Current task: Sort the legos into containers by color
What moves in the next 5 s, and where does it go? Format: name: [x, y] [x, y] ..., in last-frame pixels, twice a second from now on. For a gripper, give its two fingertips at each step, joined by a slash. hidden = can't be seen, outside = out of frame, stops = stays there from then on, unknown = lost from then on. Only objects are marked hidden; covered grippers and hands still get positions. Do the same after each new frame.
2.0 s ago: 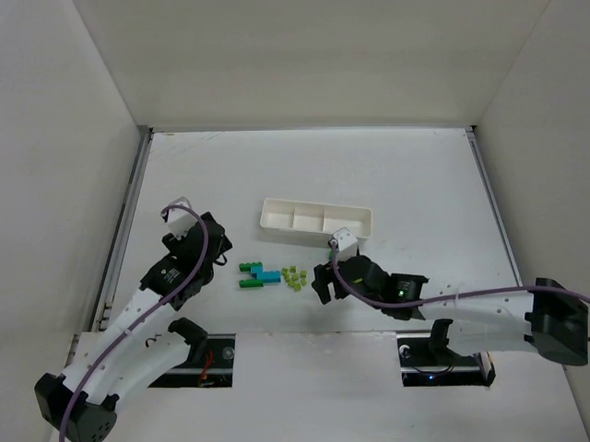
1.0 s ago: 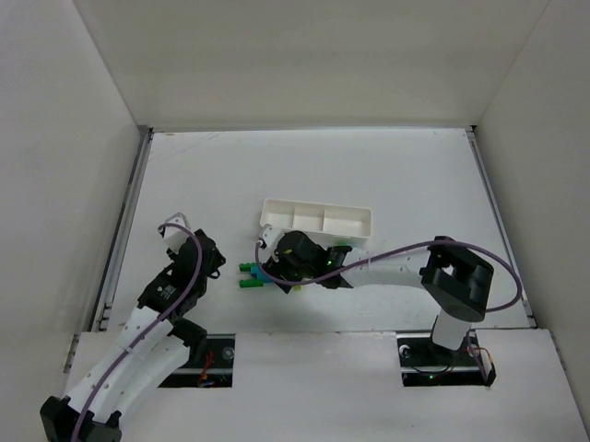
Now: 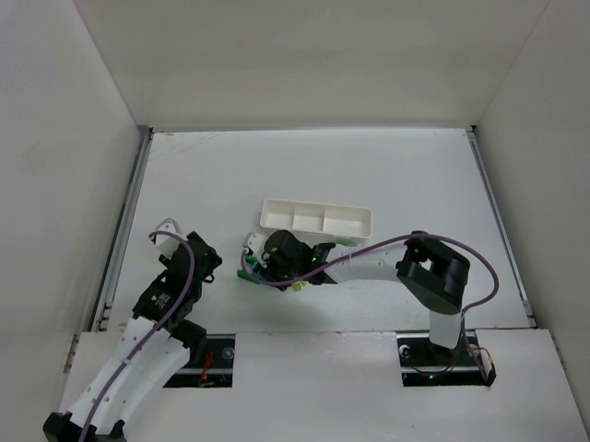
long green brick: [253, 262] [255, 248] [258, 234] [261, 228] [263, 223] [262, 223] [261, 223] [263, 226] [273, 232] [284, 237] [294, 241]
long green brick: [248, 277] hidden hidden hidden [251, 232] [251, 231] [251, 230] [253, 232] [259, 235] [266, 240] [273, 243]
small teal brick: [256, 268] [259, 255] [262, 241] [264, 235] [266, 230] [266, 230] [265, 231] [265, 234] [273, 238] [282, 242] [290, 246]
long teal brick: [265, 277] [265, 266] [265, 254] [266, 249] [267, 245] [266, 245] [265, 246] [266, 249] [272, 254] [280, 259] [286, 263]
robot's left gripper: [197, 260]/[212, 250] [210, 256]/[228, 241] [241, 248]/[257, 236] [242, 248]/[259, 238] [243, 244]/[260, 233] [250, 237]/[264, 228] [254, 233]/[262, 227] [255, 235]/[263, 230] [262, 237]/[269, 234] [280, 240]/[283, 238] [283, 242]/[285, 240]
robot's right gripper: [269, 283]/[272, 276] [267, 258]/[271, 252] [267, 257]/[272, 252] [269, 253]/[274, 249] [270, 249]/[275, 245] [267, 251]/[273, 247] [266, 251]/[271, 247] [264, 260]/[281, 247] [293, 236]/[306, 230] [283, 234]/[294, 230] [285, 225]/[291, 224]

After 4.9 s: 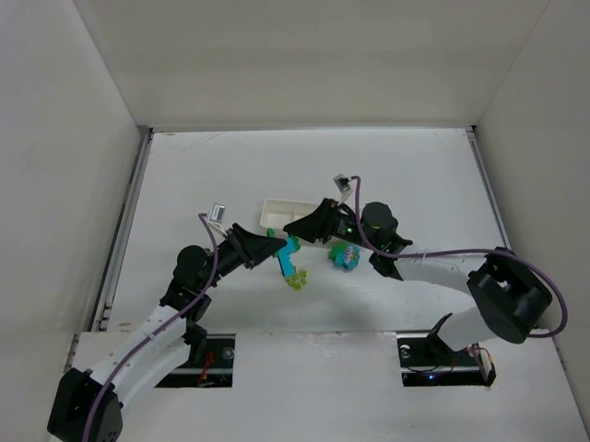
long green brick: [294, 241] [294, 242] [294, 243] [296, 242] [306, 224] [306, 212] [308, 214] [307, 221] stops
long green brick: [273, 243] [273, 244] [273, 244] [273, 244] [263, 238] [251, 230] [250, 230] [250, 230] [256, 228] [259, 225] [257, 223]
small teal brick: [290, 246] [290, 247] [290, 247] [289, 247] [280, 239] [269, 229] [267, 229] [268, 229] [274, 228] [276, 225] [274, 223]
long teal brick: [286, 262] [286, 263] [285, 264] [285, 264] [276, 256] [267, 247] [266, 246] [265, 246] [271, 245] [274, 242] [273, 241]
robot's left gripper: [282, 242]/[285, 240] [282, 242]/[284, 240] [282, 243]/[284, 241] [282, 243]/[283, 241] [276, 239]/[278, 237] [258, 227]/[260, 224] [257, 228]/[260, 225] [258, 228]/[261, 225] [264, 228]/[266, 224] [269, 223]/[270, 220] [268, 222]/[268, 219]
robot's right gripper: [284, 226]/[290, 225] [284, 224]/[290, 223] [285, 227]/[287, 227] [289, 226]/[290, 226] [302, 215]/[304, 216] [298, 194]/[306, 195] [309, 198]/[318, 200] [305, 200]/[322, 203] [300, 211]/[313, 211] [283, 223]/[292, 223] [287, 226]/[292, 226]

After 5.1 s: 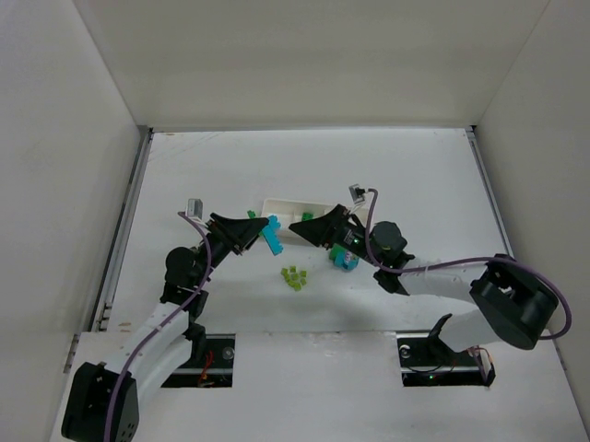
long green brick: [256, 223] [260, 225] [260, 225] [260, 225] [261, 227] [262, 227] [263, 228] [257, 225] [243, 212] stops
small teal brick: [274, 223] [277, 225] [277, 225] [276, 224] [277, 226] [278, 227] [282, 222] [286, 210] [281, 202] [276, 217] [275, 223]
long teal brick: [272, 240] [275, 242] [275, 242] [275, 242] [276, 243] [277, 243] [277, 244] [272, 240] [260, 225] stops
robot's left gripper: [266, 221]/[266, 218] [270, 223]/[270, 220] [269, 224]/[269, 220] [264, 225]/[265, 220] [265, 234]/[268, 230] [266, 234]/[269, 230] [267, 236]/[270, 233] [254, 226]/[257, 223] [245, 218]/[248, 214] stops
robot's right gripper: [290, 225]/[295, 225] [277, 227]/[280, 227] [274, 226]/[275, 227] [275, 225]/[276, 225] [275, 227]/[277, 229] [277, 226]/[279, 228] [285, 216]/[288, 218] [281, 208]/[285, 210] [279, 203]/[286, 206] [271, 211]/[283, 214] [288, 213]/[301, 217]

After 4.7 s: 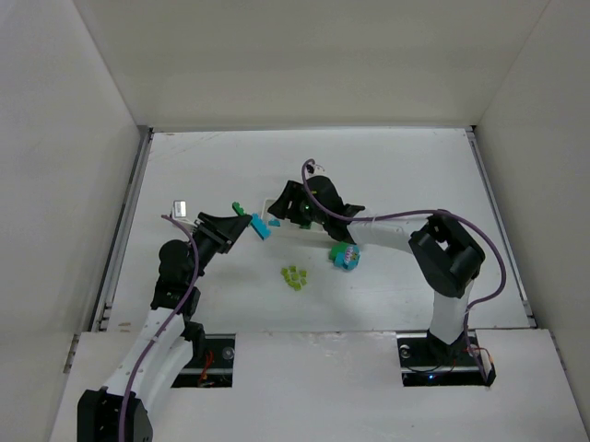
long green brick: [242, 214] [247, 212] [257, 216] [259, 216] [261, 217] [263, 222] [255, 220] [251, 220] [250, 221] [252, 222] [293, 224]
long teal brick: [260, 227] [264, 225] [274, 231] [276, 232] [278, 232] [285, 228] [284, 210] [281, 205] [277, 211] stops
robot's left gripper: [245, 219]/[249, 215] [251, 218]/[253, 213] [262, 222]/[264, 218] [264, 223]/[266, 219] [265, 222]/[266, 218] [267, 226]/[268, 223] [260, 224]/[262, 220] [256, 225]/[259, 222] [255, 226]/[258, 223] [255, 227]/[259, 223] [291, 230]/[297, 228]
robot's right gripper: [269, 210]/[284, 213] [293, 211]/[303, 214] [278, 229]/[281, 230] [272, 228]/[275, 229] [273, 228]/[275, 229] [285, 221]/[286, 223] [287, 210]/[288, 212] [275, 199]/[282, 200] [273, 207]/[282, 207] [273, 205]/[284, 206] [339, 201]/[345, 202]

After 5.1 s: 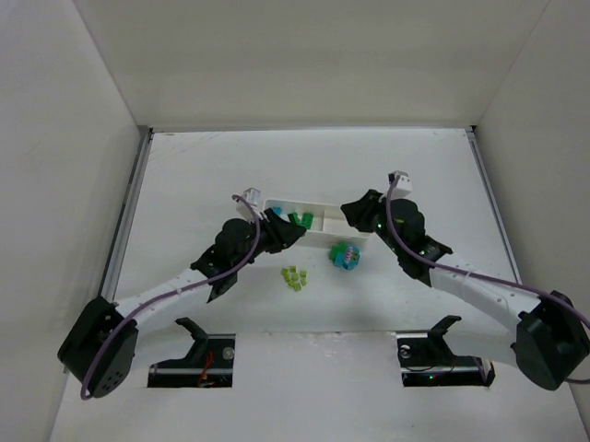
long green brick: [298, 225] [312, 211] hidden hidden hidden hidden [299, 220] stops
rounded teal printed lego with green brick: [345, 256] [345, 256] [345, 256] [345, 256] [345, 256] [345, 256] [345, 256] [342, 256] [337, 256] [336, 256] [328, 260]
robot's left gripper: [296, 229]/[303, 227] [311, 220]/[320, 218] [303, 224]/[314, 223] [303, 221]/[313, 221] [297, 219]/[313, 220] [294, 213]/[309, 213] [287, 246]/[299, 245] [282, 247]/[295, 245] [279, 248]/[292, 245] [278, 249]/[292, 246] [288, 252]/[300, 245]
robot's right gripper: [342, 205]/[349, 206] [352, 212]/[359, 213] [351, 212]/[360, 213] [350, 212]/[359, 214] [349, 212]/[359, 213] [353, 220]/[360, 221] [336, 258]/[363, 260] [324, 257]/[353, 258] [323, 253]/[352, 254] [322, 253]/[349, 253] [309, 257]/[334, 254]

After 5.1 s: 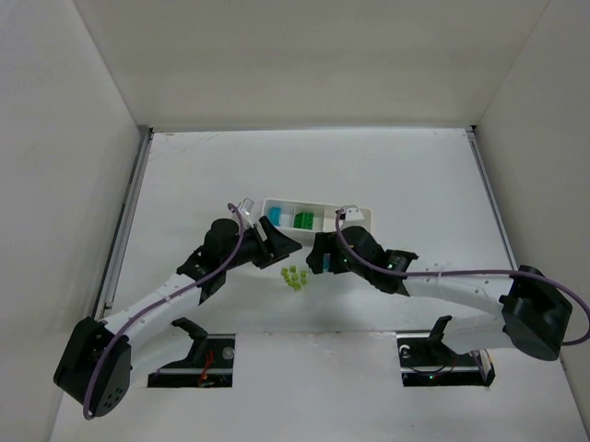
rounded teal printed lego with green brick: [326, 261] [318, 269] [314, 271] [313, 271] [312, 267] [308, 258] [306, 244] [305, 239] [307, 240] [311, 239] [312, 233]
robot's left gripper: [288, 253]/[300, 245] [293, 260]/[305, 252] [298, 266]/[310, 259] [304, 265]/[311, 260] [306, 262]/[312, 258] [306, 254]/[312, 249] [303, 235]/[307, 230] [303, 231]/[305, 227] [306, 233]/[307, 229] [301, 233]/[304, 224] [303, 244]/[309, 239]
robot's right gripper: [308, 259]/[333, 255] [299, 271]/[323, 264] [294, 272]/[317, 264] [291, 272]/[314, 264] [293, 270]/[316, 260] [301, 264]/[322, 255] [317, 241]/[330, 240] [311, 237]/[316, 238] [312, 234]/[313, 236] [317, 231]/[318, 233] [317, 226]/[319, 228]

